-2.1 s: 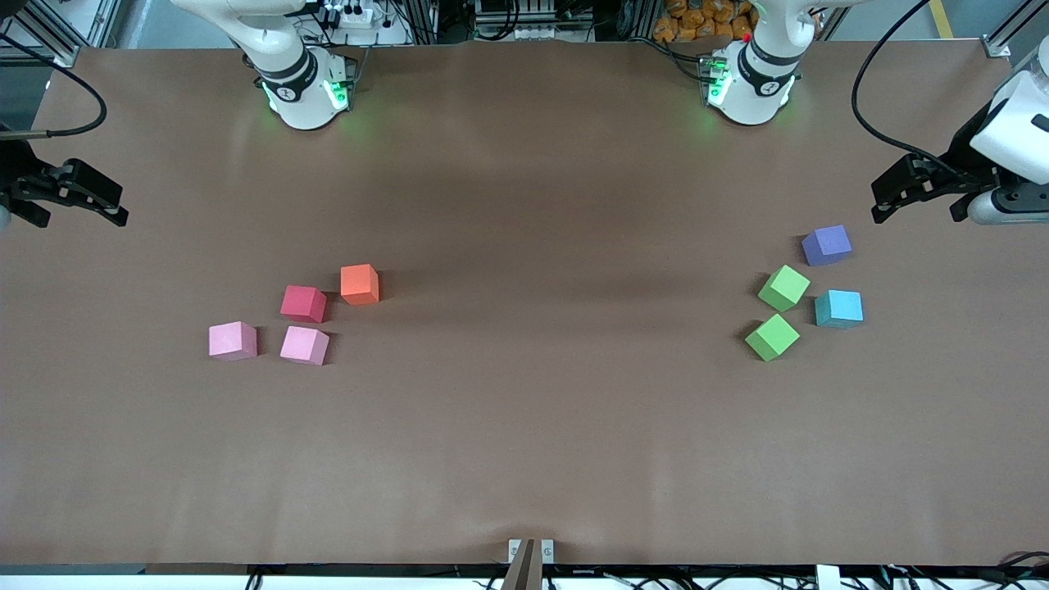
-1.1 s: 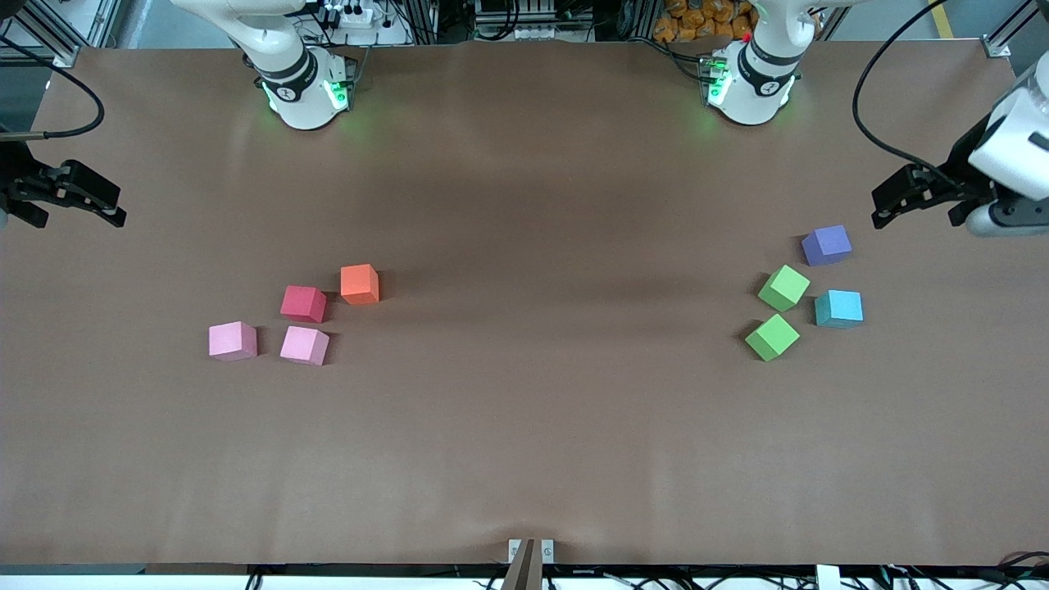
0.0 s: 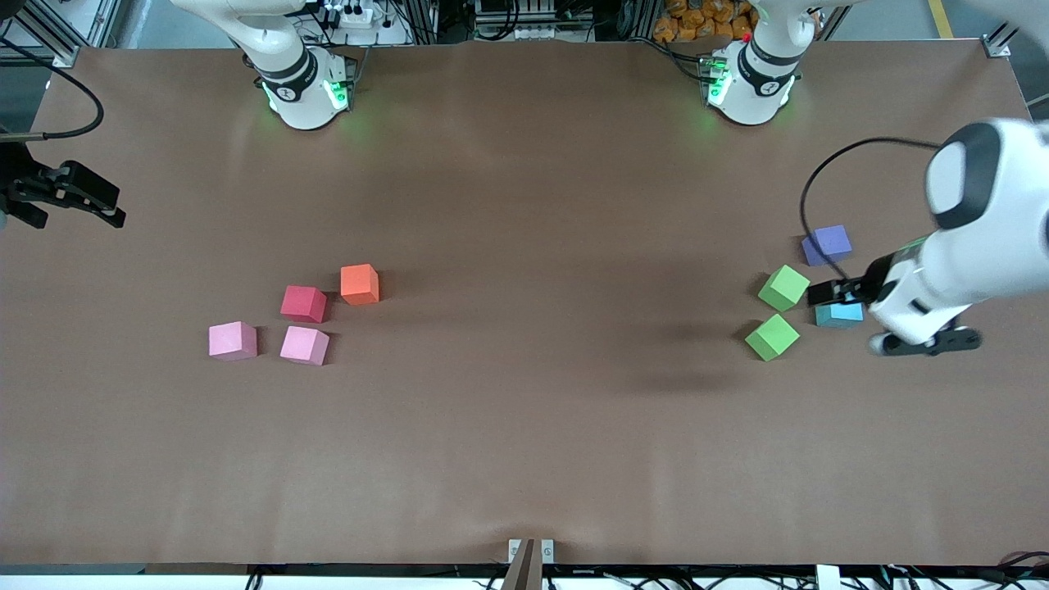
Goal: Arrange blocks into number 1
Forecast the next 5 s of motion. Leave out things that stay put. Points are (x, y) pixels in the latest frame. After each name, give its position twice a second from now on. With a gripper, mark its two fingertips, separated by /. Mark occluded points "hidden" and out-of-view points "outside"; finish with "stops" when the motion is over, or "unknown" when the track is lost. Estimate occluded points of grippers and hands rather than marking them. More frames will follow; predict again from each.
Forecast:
green block: (772, 338) (772, 338) (772, 338) (772, 338) (772, 338) (772, 338) (772, 338) (769, 335) (744, 328) (687, 316) hidden
robot's left gripper: (814, 301)/(868, 296) (778, 324)/(827, 319) (772, 333)/(817, 320) (770, 352)/(809, 333) (766, 359)/(800, 337) (756, 354)/(790, 331) (755, 352)/(788, 329) (760, 341)/(783, 325) (734, 339)/(759, 326) (637, 305)/(664, 294) (551, 242)/(579, 235)
robot's right gripper: (48, 221)/(120, 221) (43, 227)/(115, 227) (39, 229)/(110, 230) (27, 238)/(100, 239) (27, 242)/(100, 244) (27, 242)/(100, 244) stops

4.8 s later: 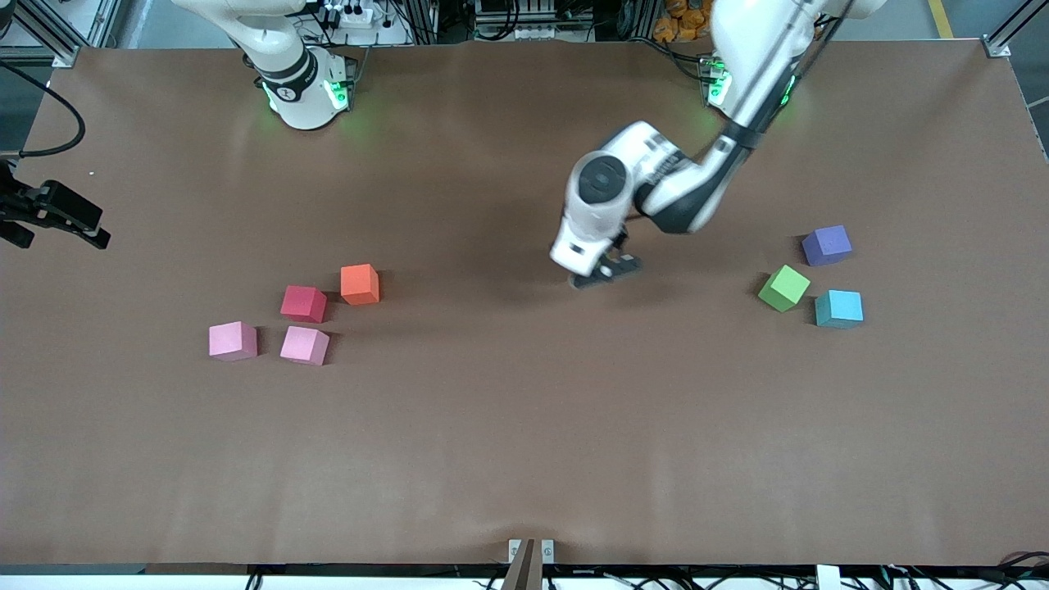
green block: hidden hidden (534, 192) (533, 187) (530, 180) (527, 173) stops
robot's left gripper: (572, 262)/(600, 254) (525, 211)/(553, 207) (521, 198)/(547, 196) (516, 177)/(541, 178) (506, 163)/(541, 165) (507, 161)/(547, 162) (533, 194)/(578, 187) (636, 274)/(678, 254) (756, 316)/(789, 285) (808, 319)/(832, 283) (849, 335)/(853, 292)
robot's right gripper: (33, 241)/(103, 242) (52, 248)/(121, 248) (114, 303)/(177, 299) (187, 343)/(244, 337) (249, 331)/(299, 329) (283, 318)/(330, 315) (316, 295)/(360, 293) (327, 285)/(369, 283) (339, 284)/(380, 282) stops

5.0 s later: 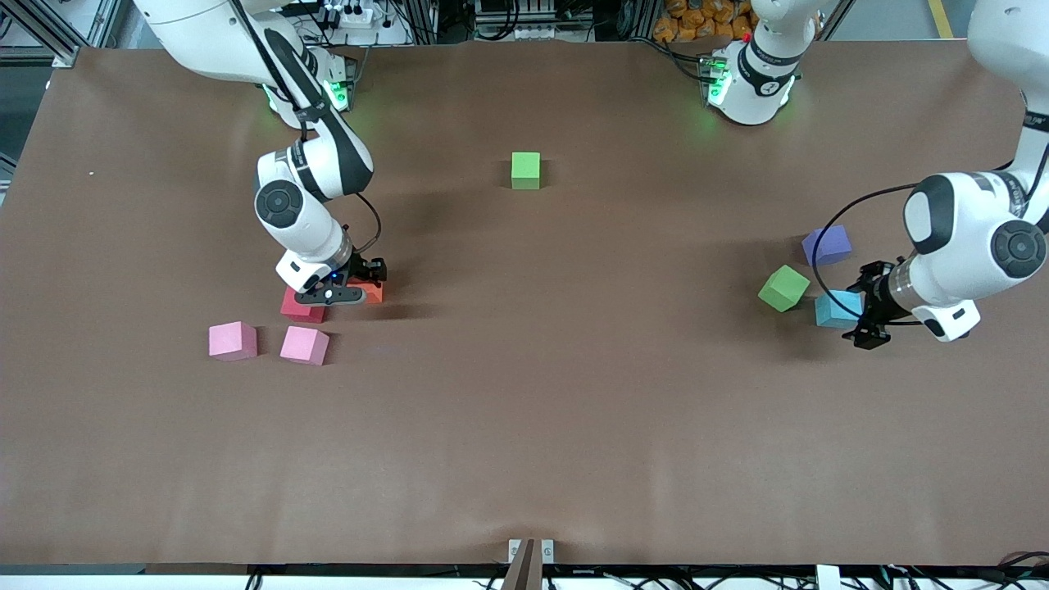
orange block: (364, 284) (368, 286) (414, 278) (464, 249) (499, 236) (513, 232) (523, 215) (525, 207) (527, 199) stops
light blue block: (839, 308) (839, 308) (839, 308) (839, 310) (839, 310) (839, 310) (839, 310) (840, 308) (841, 307) (832, 314) (774, 322)
robot's left gripper: (849, 337)/(851, 293) (847, 340)/(840, 297) (844, 337)/(837, 295) (854, 331)/(847, 289) (854, 329)/(847, 286) (850, 331)/(843, 288) (848, 334)/(841, 292) (840, 330)/(833, 288) (840, 322)/(835, 297) (834, 331)/(832, 305) (769, 337)/(778, 313)
robot's right gripper: (348, 286)/(376, 284) (350, 287)/(376, 286) (399, 275)/(426, 276) (450, 243)/(477, 245) (488, 232)/(515, 235) (499, 230)/(525, 232) (509, 213)/(535, 213) (512, 203)/(538, 204) (513, 198)/(539, 198) (515, 192)/(542, 192) (509, 188)/(548, 188)

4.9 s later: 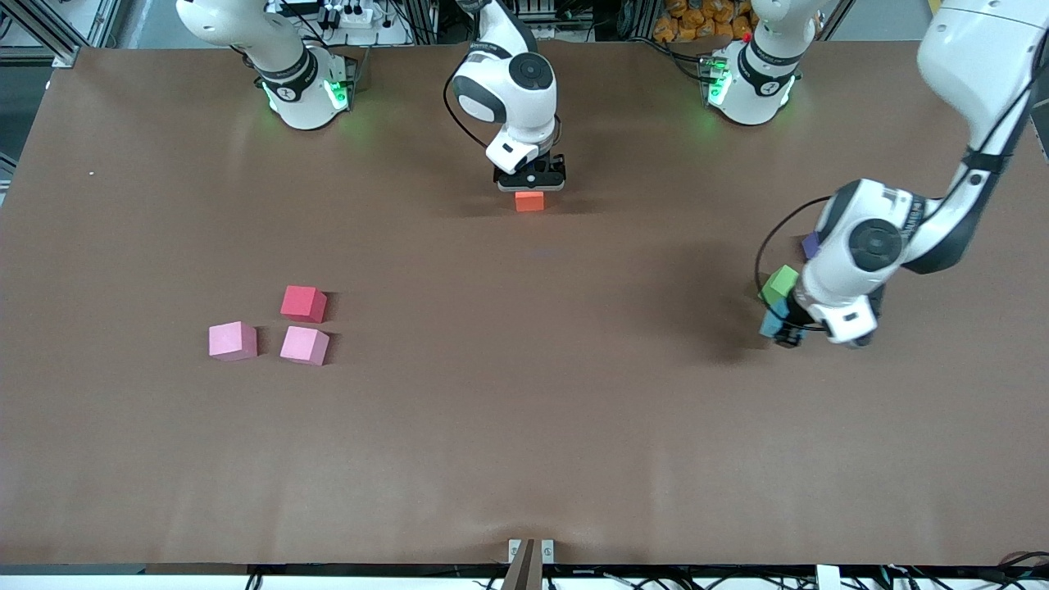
light blue block: (783, 323) (707, 312) (612, 274) (563, 252) (535, 237) (529, 231) (530, 229) (530, 227) (528, 220) stops
robot's left gripper: (780, 338)/(787, 313) (692, 321)/(708, 301) (598, 279)/(622, 269) (526, 243)/(552, 241) (514, 232)/(539, 232) (516, 233)/(540, 233) (517, 232)/(542, 231) (516, 228)/(540, 227) (513, 222)/(538, 221) (510, 215)/(548, 214) (508, 215)/(550, 212)
robot's right gripper: (509, 189)/(548, 188) (498, 186)/(540, 186) (435, 209)/(481, 210) (319, 261)/(369, 258) (253, 283)/(303, 279) (265, 308)/(310, 308) (252, 331)/(295, 336) (260, 346)/(302, 354) (270, 345)/(310, 353) (277, 345)/(316, 352) (282, 347)/(318, 354)

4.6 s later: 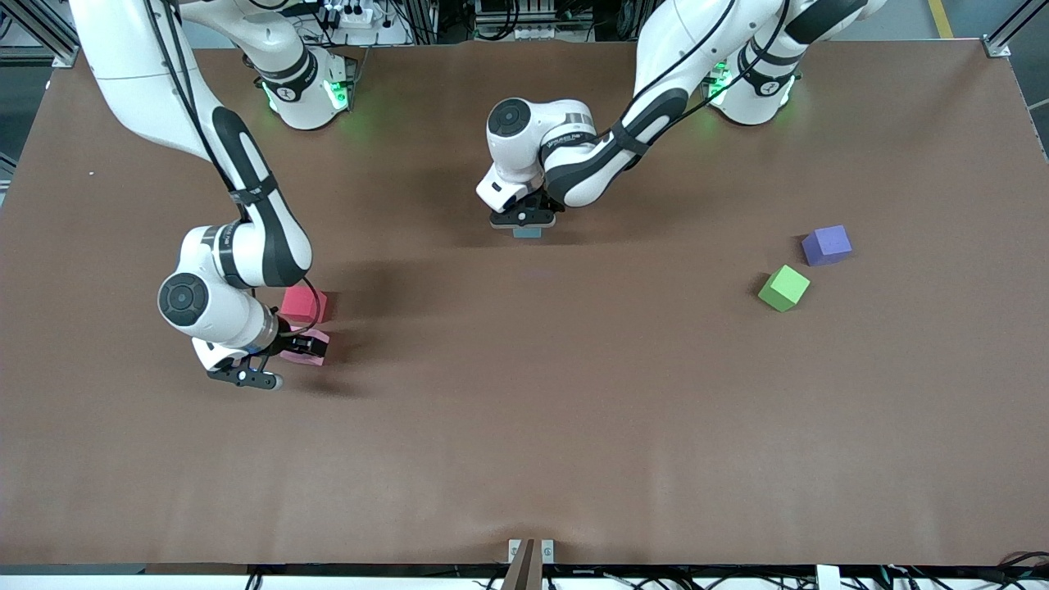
pink block: (305, 346) (312, 348) (320, 350) (327, 352) (400, 321) (474, 288) (506, 269) (522, 262) (527, 256) (529, 251) (529, 248)
robot's left gripper: (510, 216)/(549, 215) (507, 212)/(549, 208) (557, 256)/(600, 240) (664, 308)/(705, 285) (719, 307)/(764, 293) (749, 298)/(796, 297) (752, 285)/(796, 300) (766, 277)/(806, 301) (761, 276)/(800, 300) (770, 280)/(809, 304) (760, 280)/(796, 303)
robot's right gripper: (279, 345)/(317, 352) (285, 349)/(316, 354) (286, 352)/(312, 356) (307, 359)/(336, 362) (390, 325)/(419, 330) (457, 288)/(485, 291) (489, 277)/(517, 279) (503, 266)/(531, 268) (508, 261)/(535, 261) (511, 256)/(538, 256) (513, 254)/(540, 253)

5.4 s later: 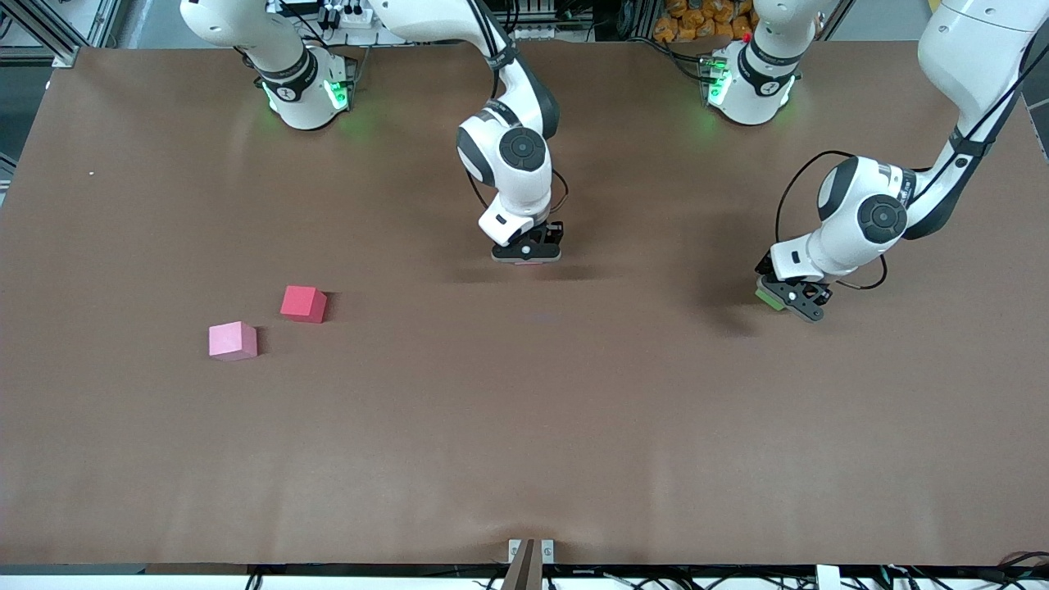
green block: (780, 288) (781, 289) (750, 300) (672, 306) (617, 302) (568, 296) (551, 284) (546, 280) (542, 277) stops
robot's left gripper: (761, 283)/(789, 302) (765, 287)/(790, 300) (733, 303)/(760, 310) (654, 308)/(681, 309) (578, 303)/(605, 300) (537, 295)/(563, 290) (523, 285)/(549, 280) (520, 281)/(546, 277) stops
robot's right gripper: (514, 251)/(540, 250) (514, 248)/(541, 248) (505, 245)/(546, 246) (435, 263)/(481, 264) (323, 299)/(371, 300) (241, 317)/(290, 311) (207, 318)/(260, 312) (125, 298)/(187, 295) (80, 262)/(147, 261) (55, 247)/(124, 244) (56, 241)/(126, 237)

